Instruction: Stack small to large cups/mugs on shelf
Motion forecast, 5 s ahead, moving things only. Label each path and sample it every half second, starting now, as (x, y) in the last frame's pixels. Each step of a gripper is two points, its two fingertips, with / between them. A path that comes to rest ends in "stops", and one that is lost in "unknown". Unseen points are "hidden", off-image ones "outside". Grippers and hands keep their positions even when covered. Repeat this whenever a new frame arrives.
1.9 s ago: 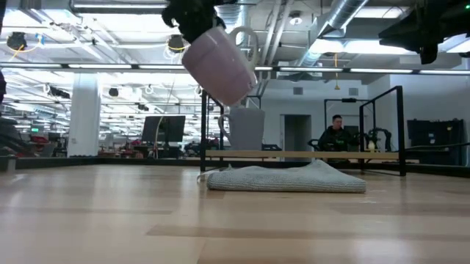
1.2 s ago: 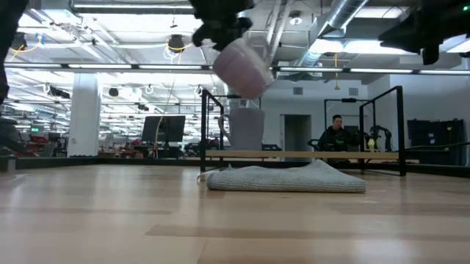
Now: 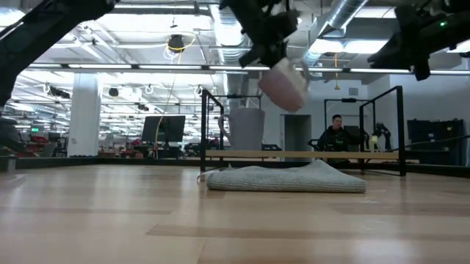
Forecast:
pink and white mug: (284, 85) (286, 103) (286, 111) (287, 118) (289, 119) (292, 106) (291, 104) (289, 101) stops
robot's left gripper: (290, 75)/(290, 75) (291, 94)/(291, 94) (301, 94)/(301, 94) (301, 112)/(301, 112) (298, 108)/(298, 108) (302, 94)/(302, 94) (302, 89)/(302, 89) (299, 89)/(299, 89) stops
robot's right gripper: (367, 61)/(370, 67) (361, 59)/(364, 65) (358, 53)/(360, 60) (353, 49)/(353, 58) (346, 57)/(344, 65) (343, 55)/(341, 64) (341, 45)/(337, 60) (324, 63)/(321, 73) (309, 83)/(306, 87) (302, 88)/(302, 89) (302, 84)/(303, 85)

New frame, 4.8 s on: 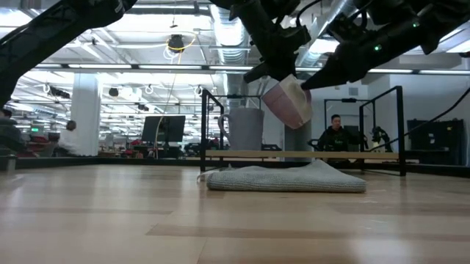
pink and white mug: (288, 102) (289, 101) (289, 101) (289, 101) (287, 102) (283, 103) (278, 105) (274, 108) (263, 104) (256, 112) (254, 132)
robot's left gripper: (296, 89)/(296, 89) (298, 88)/(298, 89) (299, 88)/(298, 88) (299, 88)/(299, 88) (298, 88)/(297, 89) (291, 93)/(291, 93) (292, 93)/(291, 93) (286, 96)/(286, 96) (279, 96)/(279, 96) (276, 95)/(276, 95) (273, 124)/(273, 124)
robot's right gripper: (302, 86)/(303, 86) (302, 84)/(302, 84) (302, 84)/(302, 85) (302, 84)/(302, 84) (302, 83)/(302, 83) (296, 88)/(296, 88) (297, 82)/(297, 82) (311, 75)/(312, 75) (328, 72)/(329, 72) (331, 79)/(332, 79) (329, 78)/(330, 78)

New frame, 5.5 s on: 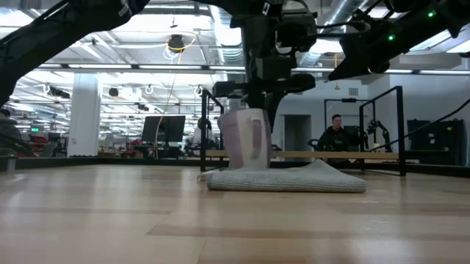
pink and white mug: (246, 139) (251, 141) (255, 142) stops
robot's left gripper: (267, 135)/(267, 135) (271, 137)/(268, 137) (274, 136)/(271, 137) (280, 132)/(266, 135) (274, 97)/(261, 100) (270, 15)/(263, 5) (246, 20)/(239, 11) (214, 31)/(213, 27) (183, 64)/(185, 62) (159, 77)/(160, 76) (147, 83)/(148, 82)
robot's right gripper: (329, 77)/(329, 77) (329, 78)/(329, 78) (329, 78)/(329, 78) (329, 78)/(329, 78) (329, 78)/(329, 78) (325, 71)/(326, 71) (327, 67)/(328, 67) (322, 54)/(323, 55) (323, 50)/(323, 50) (332, 29)/(332, 30) (308, 33)/(309, 34)

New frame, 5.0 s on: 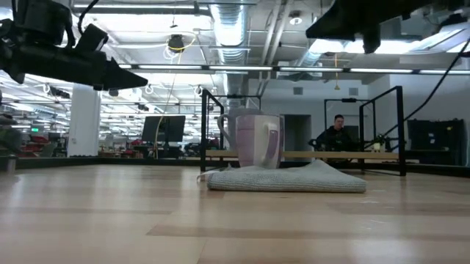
robot's left gripper: (147, 83)/(148, 82) (145, 96)/(145, 96) (144, 98)/(144, 100) (143, 101)/(143, 102) (143, 101)/(143, 102) (143, 101)/(143, 102) (143, 101)/(143, 102) (143, 101)/(143, 102) (143, 102)/(143, 103) (141, 106)/(141, 107) (141, 106)/(141, 107)
robot's right gripper: (308, 33)/(309, 34) (289, 46)/(291, 49) (277, 46)/(283, 57) (276, 45)/(282, 59) (279, 41)/(284, 56) (275, 34)/(284, 61) (269, 16)/(280, 44) (271, 21)/(288, 46) (247, 66)/(269, 83) (249, 89)/(273, 103) (243, 96)/(267, 108)

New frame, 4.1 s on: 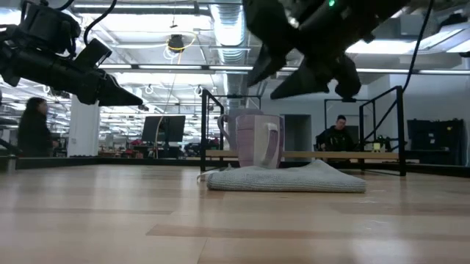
pink and white mug: (258, 142) (258, 142) (258, 142) (258, 142) (258, 142) (258, 142) (258, 142) (257, 142) (256, 139) (262, 123) (286, 107)
robot's left gripper: (143, 102)/(142, 103) (141, 106)/(141, 107) (141, 106)/(141, 107) (141, 106)/(141, 107) (141, 106)/(141, 107) (141, 106)/(141, 108) (141, 106)/(140, 108) (141, 106)/(140, 108) (139, 111)/(138, 113) stops
robot's right gripper: (250, 81)/(274, 95) (247, 89)/(272, 103) (242, 99)/(266, 112) (247, 102)/(272, 115) (262, 116)/(286, 123) (260, 123)/(284, 130) (260, 129)/(283, 136) (267, 133)/(276, 135) (266, 131)/(272, 133) (267, 105)/(274, 107) (294, 95)/(300, 95)

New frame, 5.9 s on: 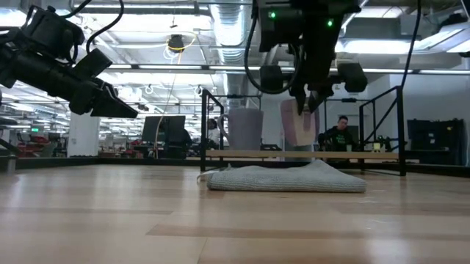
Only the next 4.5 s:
pink and white mug: (300, 122) (297, 125) (297, 127) stops
robot's right gripper: (300, 113)/(306, 113) (297, 117)/(303, 117) (296, 119)/(302, 119) (292, 120)/(298, 120) (292, 121)/(299, 121) (292, 122)/(300, 122) (292, 122)/(300, 122) (291, 122)/(302, 122) (289, 123)/(304, 123) (292, 126)/(308, 125)

